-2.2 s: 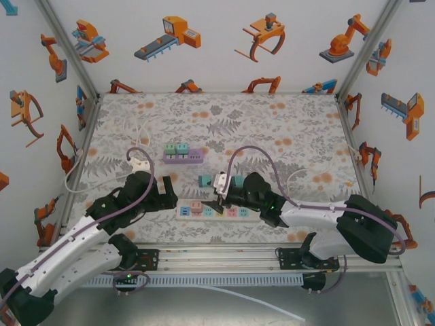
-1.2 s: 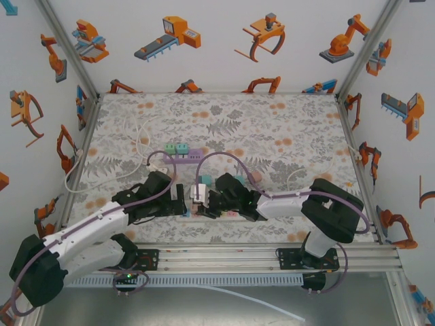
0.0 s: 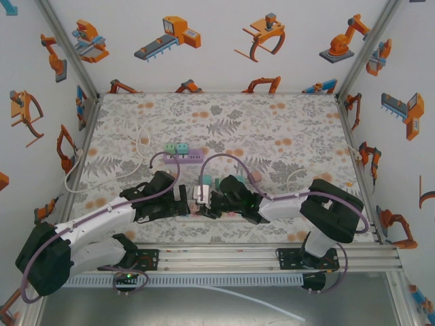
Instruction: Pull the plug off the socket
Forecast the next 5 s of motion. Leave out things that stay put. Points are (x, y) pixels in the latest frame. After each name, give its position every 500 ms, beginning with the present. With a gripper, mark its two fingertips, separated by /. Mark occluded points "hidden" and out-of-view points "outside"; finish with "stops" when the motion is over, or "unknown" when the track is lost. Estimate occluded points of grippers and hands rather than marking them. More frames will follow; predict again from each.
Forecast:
pink cube plug: (196, 206) (194, 206) (192, 182) (192, 163) hidden hidden hidden (189, 183) stops
teal cube plug: (182, 149) (182, 149) (182, 149) (182, 149) (182, 149) (182, 149) (182, 149) (182, 149) (182, 149) (184, 149) (195, 151)
green cube plug: (170, 149) (170, 149) (170, 149) (170, 149) (170, 149) (170, 149) (170, 149) (170, 149) (170, 149) (172, 149) (182, 150)
purple power strip: (183, 156) (183, 156) (183, 156) (183, 156) (183, 156) (183, 156) (183, 156) (183, 156) (183, 156) (184, 157) (194, 159)
robot's left gripper: (165, 205)/(187, 202) (164, 205)/(186, 201) (158, 194)/(181, 192) (150, 187)/(173, 185) (147, 189)/(170, 188) (145, 193)/(169, 191) (146, 193)/(170, 191) (146, 191)/(170, 189) (134, 164)/(157, 155) (139, 145)/(152, 133) (162, 155)/(173, 146)
robot's right gripper: (191, 210)/(192, 202) (189, 208)/(190, 200) (189, 181)/(193, 174) (193, 158)/(200, 157) (185, 169)/(192, 169) (181, 170)/(189, 171) (185, 174)/(195, 176) (189, 162)/(202, 162) (196, 127)/(213, 126) (212, 134)/(226, 139) (225, 140)/(239, 146)

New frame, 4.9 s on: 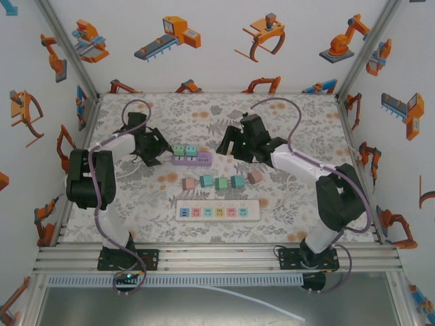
teal cube plug: (192, 151) (204, 153) (205, 153) (205, 153) (205, 153) (205, 153) (205, 153) (205, 153) (204, 153) (204, 152) (207, 148)
green cube plug: (179, 150) (192, 151) stops
purple power strip: (191, 159) (204, 160) stops
robot's left gripper: (158, 155)/(169, 146) (172, 159)/(182, 150) (170, 154)/(180, 146) (160, 140)/(172, 134) (168, 151)/(182, 144) (172, 154)/(186, 148) (176, 158)/(188, 152) (173, 157)/(185, 152) (173, 157)/(185, 152) (173, 157)/(184, 151) (170, 150)/(182, 145)
robot's right gripper: (223, 140)/(237, 146) (230, 136)/(246, 139) (232, 125)/(249, 117) (210, 147)/(215, 127) (196, 152)/(200, 135) (195, 153)/(198, 141) (196, 152)/(198, 145) (195, 152)/(197, 145) (195, 152)/(196, 145) (194, 151)/(196, 144) (196, 145)/(198, 138)

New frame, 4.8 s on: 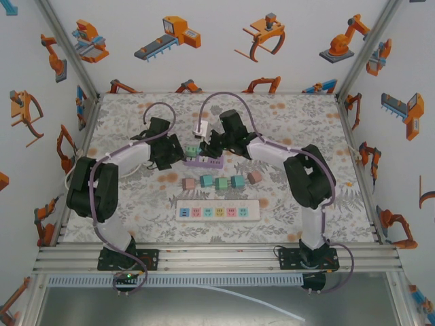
teal cube plug: (203, 151) (213, 142) (255, 149) (263, 164) (267, 173) stops
robot's left gripper: (170, 158)/(182, 152) (170, 137)/(183, 132) (181, 146)/(199, 152) (189, 159)/(208, 171) (186, 158)/(206, 170) (184, 159)/(205, 171) (177, 157)/(199, 168) (158, 157)/(182, 158) (149, 158)/(169, 148) (154, 160)/(173, 148) (162, 162)/(179, 151)
robot's right gripper: (194, 149)/(196, 142) (209, 136)/(213, 130) (260, 137)/(264, 139) (273, 160)/(277, 164) (271, 162)/(277, 168) (272, 157)/(282, 167) (278, 148)/(293, 155) (235, 149)/(251, 136) (201, 159)/(207, 137) (183, 152)/(187, 134) (180, 152)/(183, 140)

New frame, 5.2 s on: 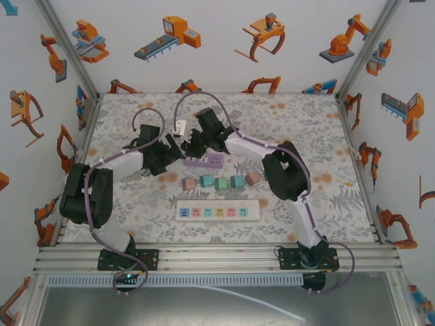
green cube plug: (191, 151) (191, 151) (191, 151) (190, 151) (191, 149) (193, 146) (201, 140) (234, 136) (271, 142) (281, 157) (283, 169)
robot's left gripper: (164, 162)/(180, 150) (166, 159)/(180, 150) (169, 157)/(182, 150) (169, 157)/(181, 150) (170, 157)/(183, 150) (170, 156)/(183, 149) (172, 158)/(185, 152) (182, 144)/(197, 144) (180, 147)/(196, 154) (175, 153)/(193, 160) (174, 153)/(192, 160)
robot's right gripper: (180, 150)/(182, 141) (179, 149)/(181, 142) (179, 149)/(180, 142) (180, 148)/(181, 142) (180, 148)/(182, 141) (180, 143)/(182, 136) (191, 131)/(194, 125) (235, 115)/(240, 113) (280, 124)/(285, 126) (284, 143)/(288, 146) (286, 155)/(290, 158)

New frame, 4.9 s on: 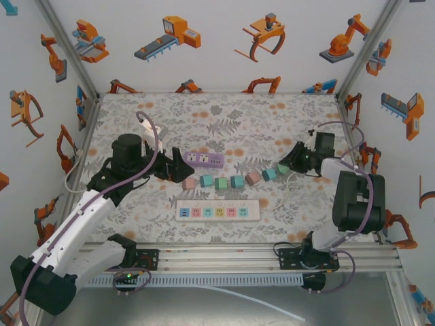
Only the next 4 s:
robot's left gripper: (174, 153)/(192, 160) (174, 154)/(192, 161) (172, 154)/(191, 160) (155, 152)/(177, 157) (123, 163)/(150, 161) (102, 172)/(129, 164) (109, 171)/(132, 164) (117, 156)/(140, 150) (118, 155)/(141, 151)
robot's right gripper: (286, 153)/(291, 157) (283, 157)/(290, 162) (285, 153)/(295, 161) (302, 138)/(318, 144) (303, 141)/(325, 147) (306, 138)/(329, 144) (296, 152)/(318, 157) stops

